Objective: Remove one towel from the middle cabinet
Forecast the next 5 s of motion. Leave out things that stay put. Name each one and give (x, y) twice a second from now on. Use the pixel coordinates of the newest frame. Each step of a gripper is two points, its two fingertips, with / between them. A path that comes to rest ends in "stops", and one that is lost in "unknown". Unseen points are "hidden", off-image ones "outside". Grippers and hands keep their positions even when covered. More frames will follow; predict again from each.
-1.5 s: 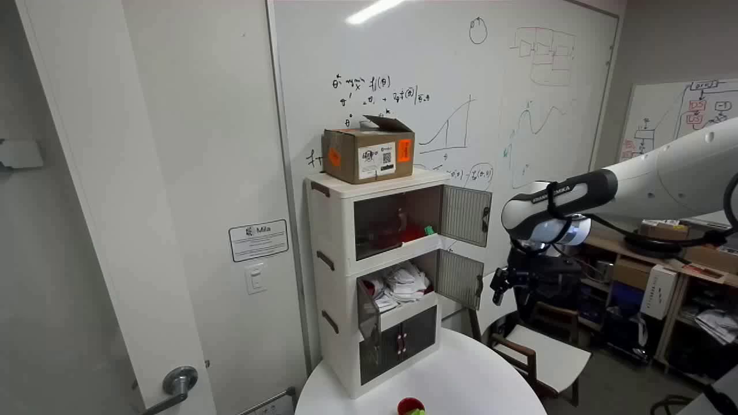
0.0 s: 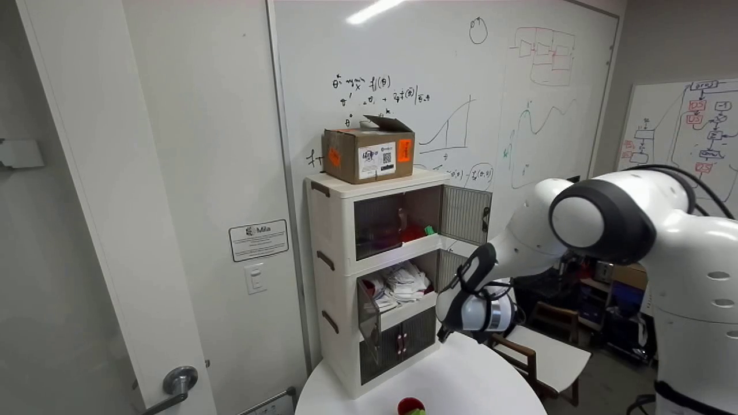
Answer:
gripper: (457, 325)/(441, 340) (439, 315)/(424, 331) (433, 296)/(418, 310) (425, 289)/(410, 302) (411, 284)/(397, 300) (412, 276)/(399, 291) (415, 270)/(400, 283) (414, 270)/(397, 281) (409, 270)/(393, 281) (400, 273)/(391, 279) (393, 277)/(391, 278)

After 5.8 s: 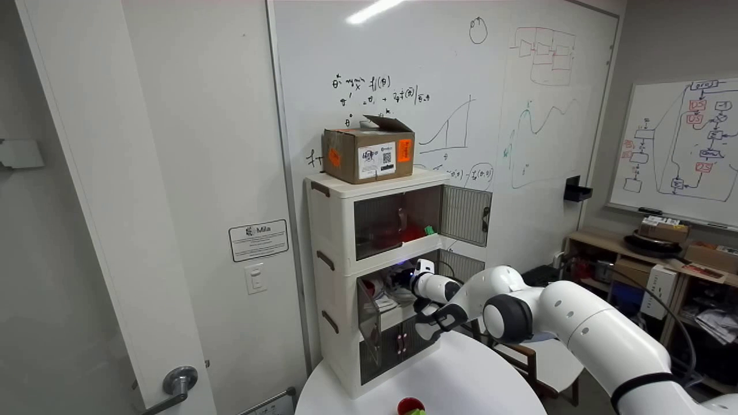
white towel with red stripes: (404, 284) (404, 283) (404, 284) (410, 294) (426, 312) (449, 337) (466, 375) (461, 398) (447, 412) stops
gripper: (392, 274)/(391, 275) (395, 270)/(394, 271) (399, 285)/(397, 286) (405, 277)/(404, 278) (423, 275)/(422, 277) (441, 308)/(439, 309) (456, 342)/(454, 343) (456, 367)/(454, 368) (448, 400)/(446, 401) (451, 399)/(443, 403) (449, 364)/(432, 372)

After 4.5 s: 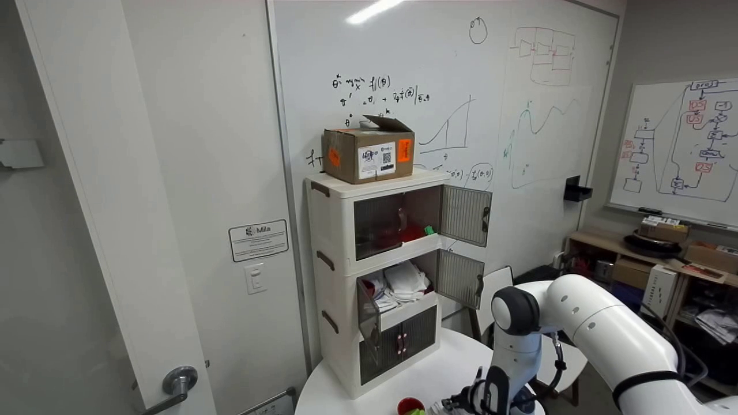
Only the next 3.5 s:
gripper: (451, 398)/(442, 402) (450, 363)/(432, 372) (462, 367)/(445, 379) (483, 385)/(468, 403) (480, 360)/(461, 371) (472, 314)/(452, 322) (483, 301)/(463, 310) (493, 298)/(477, 309)

